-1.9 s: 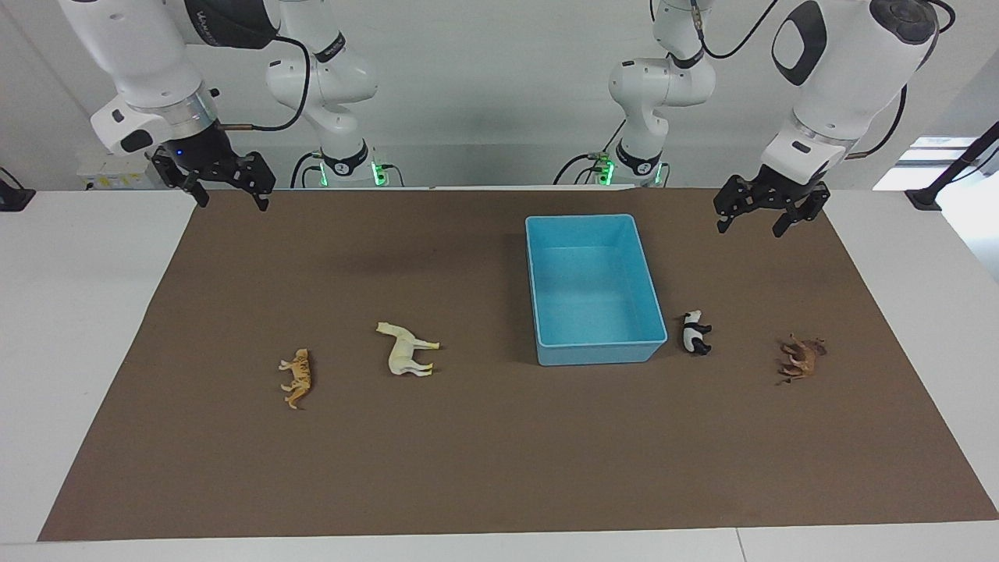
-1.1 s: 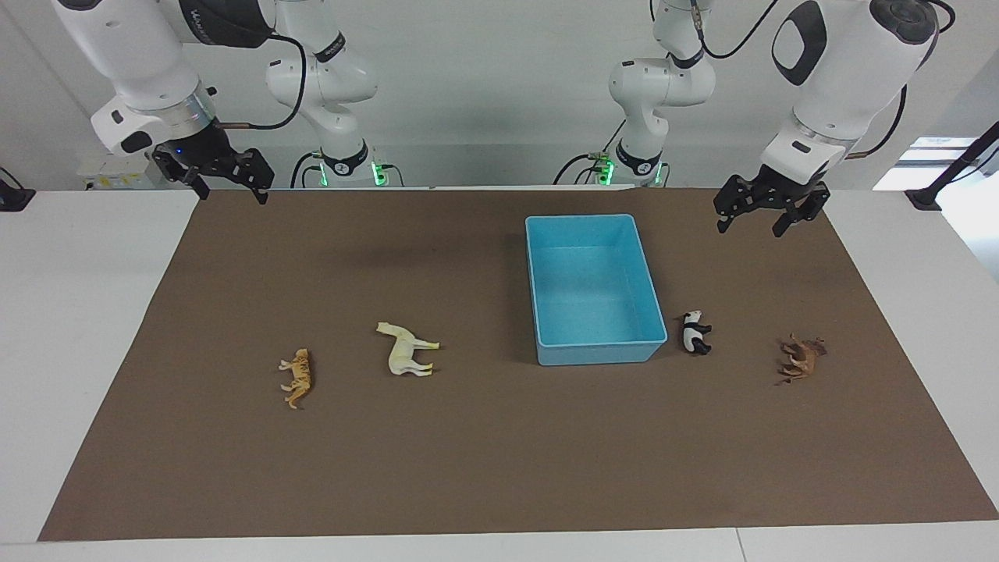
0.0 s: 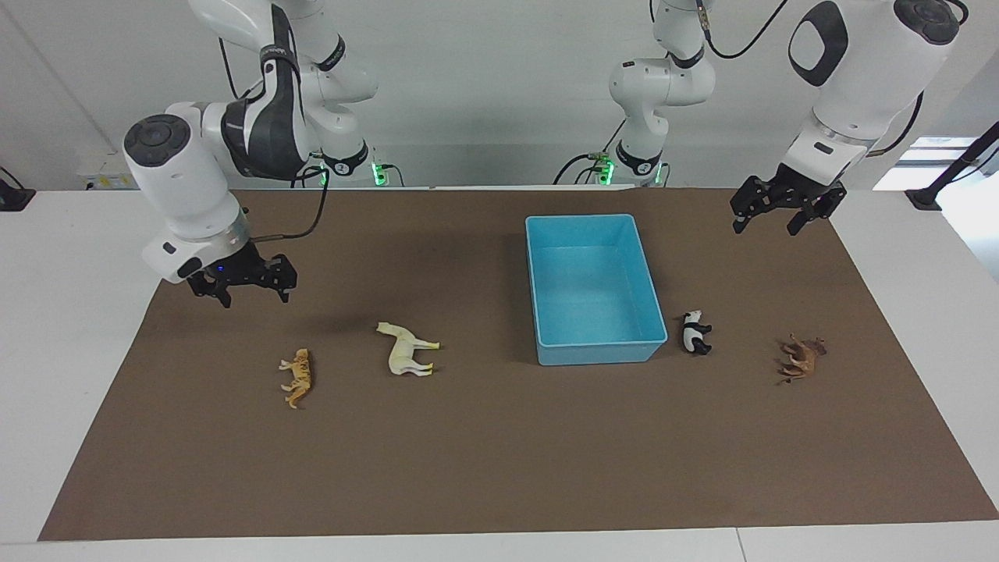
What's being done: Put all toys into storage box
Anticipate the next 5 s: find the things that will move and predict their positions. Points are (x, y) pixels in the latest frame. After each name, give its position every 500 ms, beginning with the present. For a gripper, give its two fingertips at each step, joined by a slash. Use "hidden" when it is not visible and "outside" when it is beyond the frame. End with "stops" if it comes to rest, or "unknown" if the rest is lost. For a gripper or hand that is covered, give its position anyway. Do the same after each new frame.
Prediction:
orange toy tiger: (298, 378) (298, 378) (298, 378) (298, 378) (296, 376) (290, 372) (284, 365) (261, 336) (251, 294) (318, 238) (470, 206)
black and white toy panda: (695, 333) (695, 333) (695, 333) (695, 333) (694, 333) (696, 336) (694, 332) (683, 319) (639, 305) (578, 297) (579, 298)
robot's left gripper: (741, 229)/(792, 229) (735, 258)/(785, 255) (712, 322)/(756, 319) (692, 331)/(733, 329) (687, 330)/(727, 328) (678, 329)/(718, 327) (686, 329)/(709, 328) (700, 321)/(723, 318) (612, 291)/(635, 284) (646, 287)/(687, 276) (777, 315)/(822, 307)
robot's right gripper: (230, 305)/(283, 300) (249, 347)/(301, 339) (262, 371)/(310, 359) (267, 377)/(314, 365) (273, 378)/(316, 367) (294, 376)/(303, 374) (292, 376)/(300, 374) (275, 360)/(283, 359) (250, 296)/(260, 295) (316, 253)/(325, 252) (480, 205)/(489, 205)

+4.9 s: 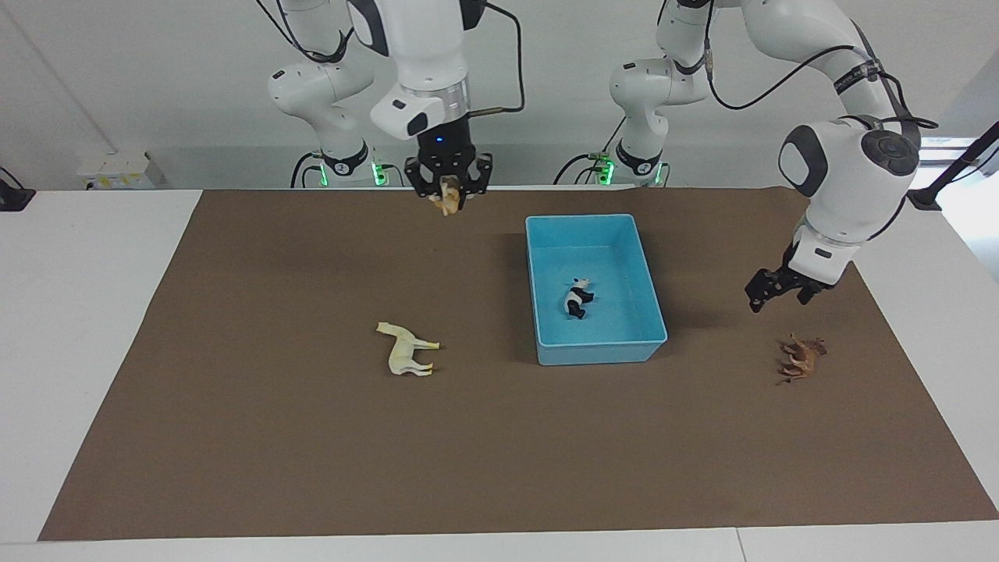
orange toy tiger: (450, 197) (543, 240) (585, 275) (569, 289) (555, 287) stops
cream toy horse: (406, 351) (406, 351) (406, 351) (406, 351) (406, 351) (406, 351) (406, 352) (405, 353) (418, 340) (492, 306) (588, 288)
brown toy lion: (801, 359) (801, 359) (801, 359) (800, 360) (798, 361) (791, 362) (753, 326) (666, 290) (597, 299) (607, 305) (607, 306)
robot's left gripper: (756, 307)/(799, 299) (822, 335)/(866, 325) (789, 351)/(834, 349) (786, 358)/(830, 357) (782, 360)/(824, 359) (788, 362)/(803, 360) (767, 340)/(780, 335) (639, 288)/(650, 280) (624, 287)/(654, 263) (715, 247)/(759, 237) (716, 224)/(763, 221)
robot's right gripper: (448, 211)/(457, 211) (572, 245)/(580, 244) (588, 284)/(599, 283) (551, 273)/(596, 274) (450, 311)/(498, 311) (388, 350)/(434, 349) (374, 358)/(419, 356) (377, 363)/(418, 357) (390, 357)/(409, 354) (512, 286)/(534, 284) (575, 289)/(597, 286)

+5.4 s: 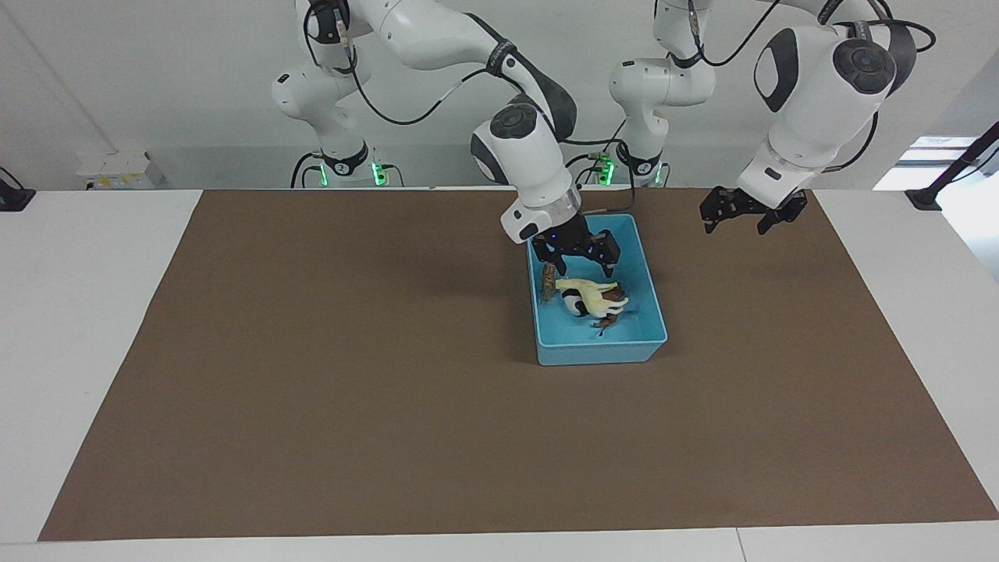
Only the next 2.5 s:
robot's right gripper: (565, 275)/(608, 276) (425, 299)/(475, 298) (263, 317)/(317, 312) (193, 227)/(251, 223) (179, 214)/(240, 213) (187, 215)/(247, 214)

